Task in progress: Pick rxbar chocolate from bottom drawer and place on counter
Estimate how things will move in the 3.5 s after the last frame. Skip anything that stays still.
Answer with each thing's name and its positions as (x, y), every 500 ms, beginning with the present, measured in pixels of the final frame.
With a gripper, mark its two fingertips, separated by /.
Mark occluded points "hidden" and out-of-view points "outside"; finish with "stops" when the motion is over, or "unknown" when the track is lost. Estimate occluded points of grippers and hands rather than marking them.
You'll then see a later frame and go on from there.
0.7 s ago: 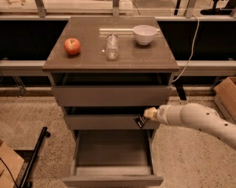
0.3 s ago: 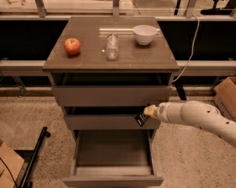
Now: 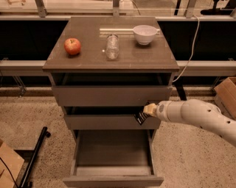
black rxbar chocolate bar: (143, 114) (141, 104) (138, 87) (134, 66) (130, 44) (130, 27) (137, 27) (142, 29)
robot gripper: (143, 109)/(145, 108) (142, 101)/(144, 100) (139, 83)/(141, 83) (135, 61)/(137, 61) (131, 39)/(133, 39) (130, 21)/(132, 21) (137, 21)/(139, 21) (142, 23)/(145, 24)

